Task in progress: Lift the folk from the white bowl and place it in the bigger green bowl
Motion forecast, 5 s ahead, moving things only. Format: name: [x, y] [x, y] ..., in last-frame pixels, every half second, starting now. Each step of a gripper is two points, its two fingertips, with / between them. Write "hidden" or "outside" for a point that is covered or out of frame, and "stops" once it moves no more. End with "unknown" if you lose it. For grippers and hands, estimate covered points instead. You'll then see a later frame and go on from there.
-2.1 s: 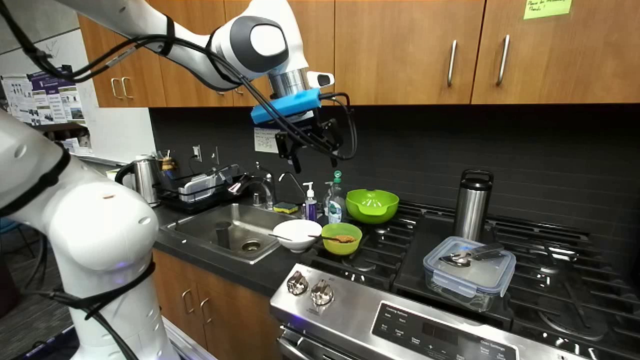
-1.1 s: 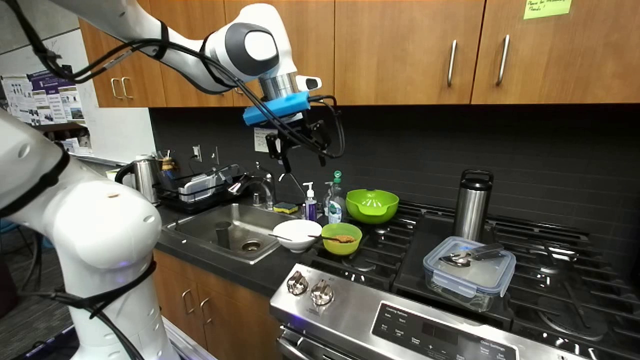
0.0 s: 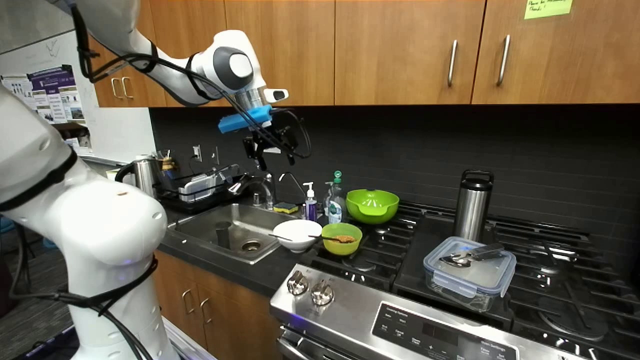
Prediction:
gripper: [293, 165]/[267, 170] [283, 166]/[261, 170] [281, 171]/[261, 173] [283, 179]/[264, 180] [283, 188]/[264, 189] [283, 195]/[264, 194] [283, 204]/[264, 202] [283, 208]/[264, 206] [281, 214]/[262, 211] [277, 219]/[258, 216] [277, 224]/[258, 221]

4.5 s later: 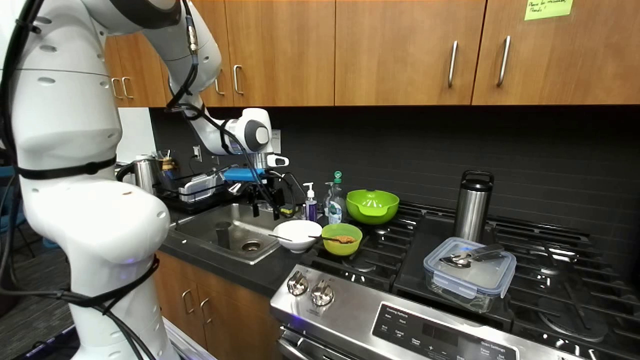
gripper: [277, 219]/[258, 216] [277, 224]/[258, 221] [281, 227]/[262, 223] [284, 228]/[265, 224] [286, 231]/[266, 229] [286, 235]/[266, 232] [286, 237]/[266, 234] [286, 237]/[266, 234] [284, 239]/[268, 236] [282, 239]/[270, 237] [278, 239]/[275, 239]

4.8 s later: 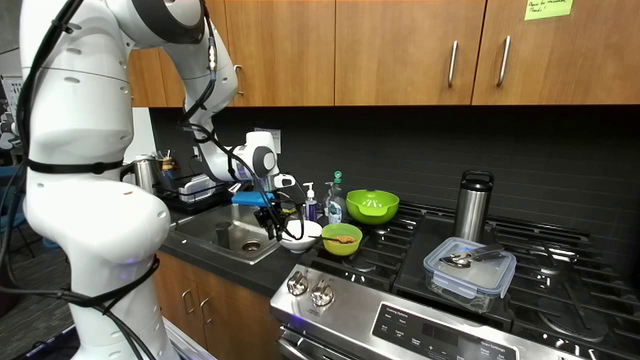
metal fork: [282, 238] [283, 237] [284, 236] [285, 231] [287, 225] [289, 217] [291, 209] [299, 204] [308, 199] [315, 193] [326, 186]
gripper: [281, 240]/[272, 238] [278, 239]/[276, 238] [279, 238]/[278, 238] [281, 234]/[280, 234] [282, 226]/[281, 226] [284, 218]/[283, 218] [286, 209]/[285, 209] [292, 205]/[292, 205] [300, 200]/[299, 200] [309, 193]/[308, 193] [322, 187]/[321, 187]

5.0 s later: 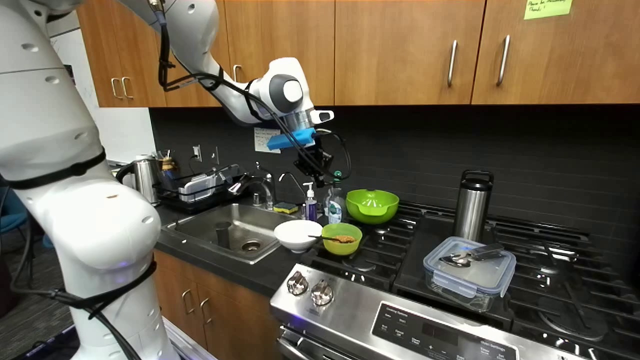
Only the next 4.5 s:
metal fork: [326, 186] [340, 185] [355, 187] [365, 194] [369, 196] [372, 199] [372, 204] stops
gripper: [322, 187]/[321, 187] [336, 185]/[335, 185] [351, 187]/[350, 187] [363, 193]/[362, 193] [367, 194]/[366, 194] [370, 195]/[368, 196] [376, 191]/[362, 197] [382, 180]/[357, 191] [372, 180]/[345, 188] [353, 185]/[325, 190]

